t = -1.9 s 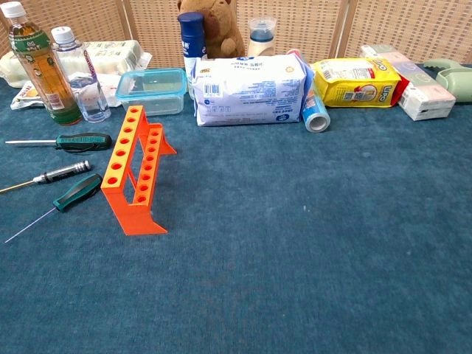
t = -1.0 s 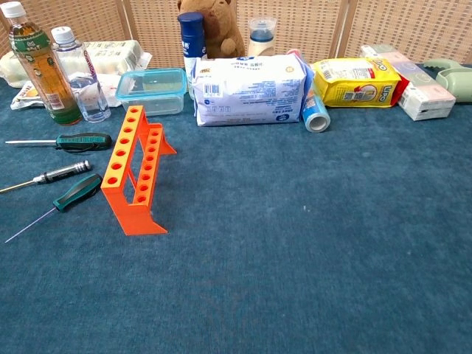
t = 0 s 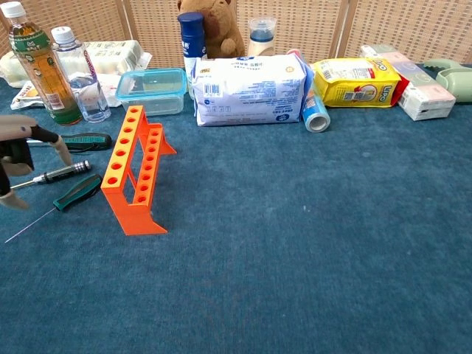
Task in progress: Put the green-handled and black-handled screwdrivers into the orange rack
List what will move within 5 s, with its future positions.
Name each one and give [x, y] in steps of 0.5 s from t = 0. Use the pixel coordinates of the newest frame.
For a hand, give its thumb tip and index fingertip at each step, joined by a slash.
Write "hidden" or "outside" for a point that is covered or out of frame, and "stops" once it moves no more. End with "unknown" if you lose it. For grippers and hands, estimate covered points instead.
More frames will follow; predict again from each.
green-handled screwdriver: [66, 200] [66, 200] [66, 200] [66, 187] [66, 187] [66, 187] [66, 187] [70, 181] [65, 160] [37, 107] [23, 81]
five-fingered robot hand: [27, 207]/[70, 164] [50, 212]/[88, 170] [59, 218]/[94, 176] [66, 226]/[103, 184] [68, 206]/[100, 166] [80, 202]/[105, 176] [76, 202]/[97, 183] [81, 194]/[100, 181] [75, 171]/[94, 160] [38, 119]/[62, 102] [6, 78]/[18, 40]

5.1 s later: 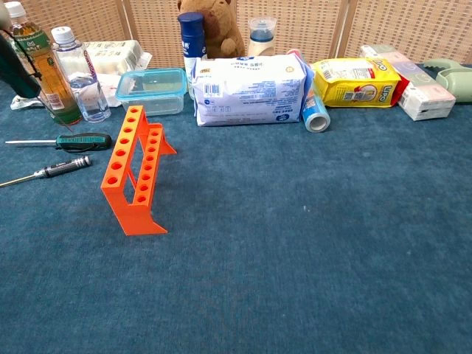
green-handled screwdriver: [21, 77] [16, 108] [34, 97] [41, 102] [47, 108] [56, 116] [63, 121] [73, 131] [81, 144] [91, 152] [112, 162]
five-fingered robot hand: [0, 70]/[9, 28] [0, 100]/[0, 55] [4, 92]/[32, 57] [21, 100]/[47, 67] [29, 105]/[55, 73] [39, 111]/[64, 81] [47, 115]/[70, 86] [57, 125]/[79, 98] [65, 138]/[86, 114] [68, 144]/[91, 119] [49, 127]/[82, 97]

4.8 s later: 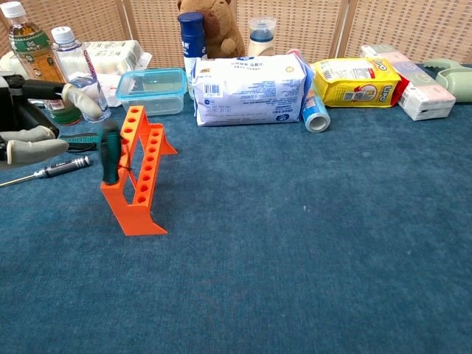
five-fingered robot hand: [68, 145]/[99, 117] [21, 100]/[56, 68] outside [0, 159]/[8, 130] [30, 175]/[34, 148] [70, 154]/[55, 149] [74, 145]/[62, 153] [82, 151]/[70, 160] [72, 159]/[67, 160] [55, 167]/[66, 158] [57, 177]/[75, 160]

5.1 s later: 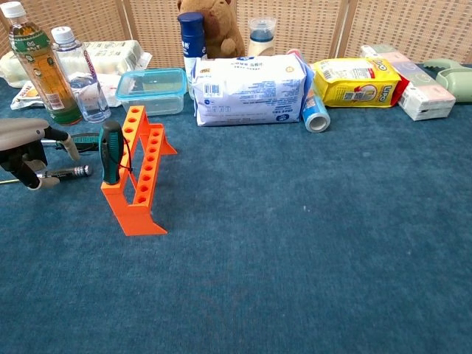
black-handled screwdriver: [55, 176] [55, 176] [55, 176] [55, 176] [55, 176] [55, 176] [54, 176] [50, 153] [41, 135] [32, 118] [26, 88]
five-fingered robot hand: [59, 180]/[77, 160] [49, 195]/[71, 165] [52, 182]/[71, 163] [59, 179]/[78, 165] [63, 178]/[81, 167] [66, 180]/[83, 169] [66, 180]/[79, 170] [53, 157]/[69, 153] [32, 129]/[51, 124] [14, 107]/[37, 102] [0, 74]/[24, 63]

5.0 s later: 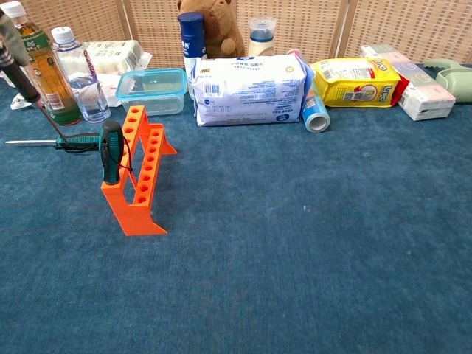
black-handled screwdriver: [26, 88] [43, 65] [59, 63] [68, 75] [76, 84] [78, 88] [90, 101] [99, 113] [101, 123] [103, 127] [111, 134]
five-fingered robot hand: [0, 74]/[24, 63] [11, 41]/[39, 37] [27, 37]/[56, 33] [38, 52]/[68, 47] [50, 63]/[77, 58] [54, 67]/[80, 62] [67, 80]/[91, 75] [78, 94]/[100, 89] [81, 104]/[103, 100] [83, 110]/[107, 101] [79, 101]/[111, 69]

